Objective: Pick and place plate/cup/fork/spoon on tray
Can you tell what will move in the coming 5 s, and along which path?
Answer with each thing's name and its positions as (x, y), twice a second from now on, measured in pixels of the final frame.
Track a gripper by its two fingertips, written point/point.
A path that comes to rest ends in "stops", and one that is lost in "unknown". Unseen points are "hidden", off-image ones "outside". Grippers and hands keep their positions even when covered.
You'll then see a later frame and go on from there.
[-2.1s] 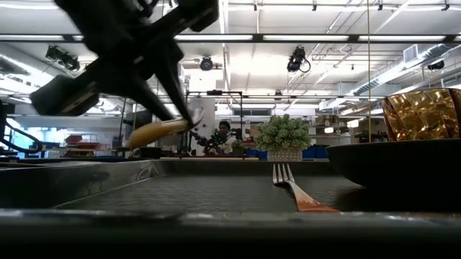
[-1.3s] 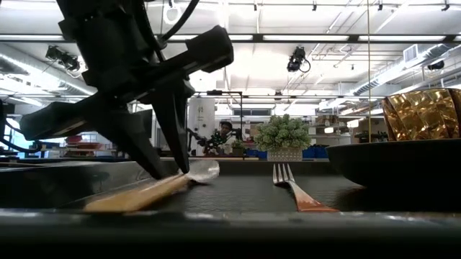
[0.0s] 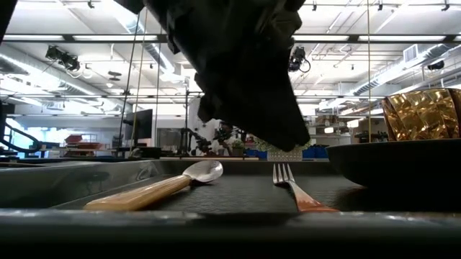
fork with reddish handle: (300, 191) (300, 191) (298, 191) (295, 190) (289, 188) (274, 184) (271, 184) (257, 184) (243, 183) stops
black deep plate: (409, 168) (409, 168) (408, 169) (408, 169) (405, 169) (397, 167) stops
gold faceted cup: (424, 127) (424, 127) (424, 127) (423, 127) (420, 127) (413, 127) stops
robot's left gripper: (294, 147)/(308, 140) (309, 154)/(322, 154) (316, 159)/(329, 160) (316, 183)/(328, 187) (304, 190)/(314, 195) (283, 174)/(290, 178) (286, 173)/(293, 177) (266, 180)/(271, 185) (254, 182)/(259, 188) (255, 176)/(260, 181) (265, 129)/(267, 138)

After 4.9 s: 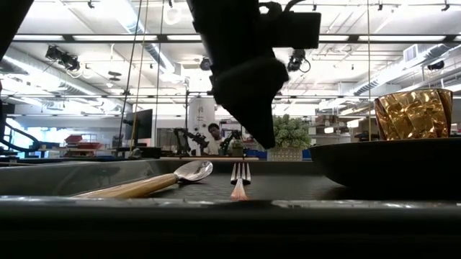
black deep plate: (397, 167) (397, 167) (397, 167) (397, 167) (397, 167) (397, 167) (397, 167) (382, 167) (377, 166) stops
robot's left gripper: (269, 140)/(272, 147) (257, 101)/(256, 112) (229, 61)/(229, 65) (212, 104)/(212, 105) (193, 88)/(193, 89) (175, 71)/(175, 71) (144, 44)/(144, 43) (136, 37)/(135, 36) (130, 27)/(129, 26) (118, 28)/(117, 27) (122, 37)/(121, 37)
robot's right gripper: outside outside outside outside/(325, 19) (377, 58)/(372, 70) (418, 125)/(411, 128) (356, 173)/(353, 170) (310, 172)/(309, 169) (245, 115)/(248, 117) (243, 104)/(243, 105) (256, 65)/(257, 68)

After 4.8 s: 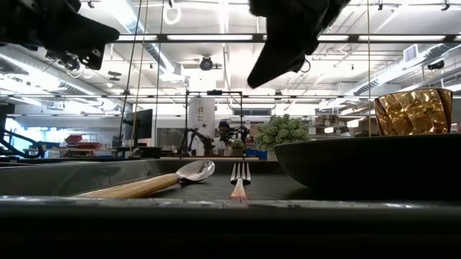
robot's left gripper: (118, 33)/(118, 32) (118, 38)/(118, 38) (109, 31)/(109, 31) (113, 35)/(113, 35) (113, 34)/(112, 34) (110, 21)/(110, 21) (102, 12)/(102, 12) (106, 18)/(106, 18) (110, 31)/(110, 31) (108, 37)/(108, 37) (114, 60)/(113, 60)
robot's right gripper: (250, 83)/(250, 86) (278, 46)/(279, 49) (316, 31)/(315, 34) (328, 40)/(328, 43) (330, 48)/(330, 48) (333, 48)/(333, 48) (337, 38)/(337, 38) (354, 31)/(354, 31) (358, 46)/(358, 46) (355, 73)/(355, 73) (356, 93)/(356, 93)

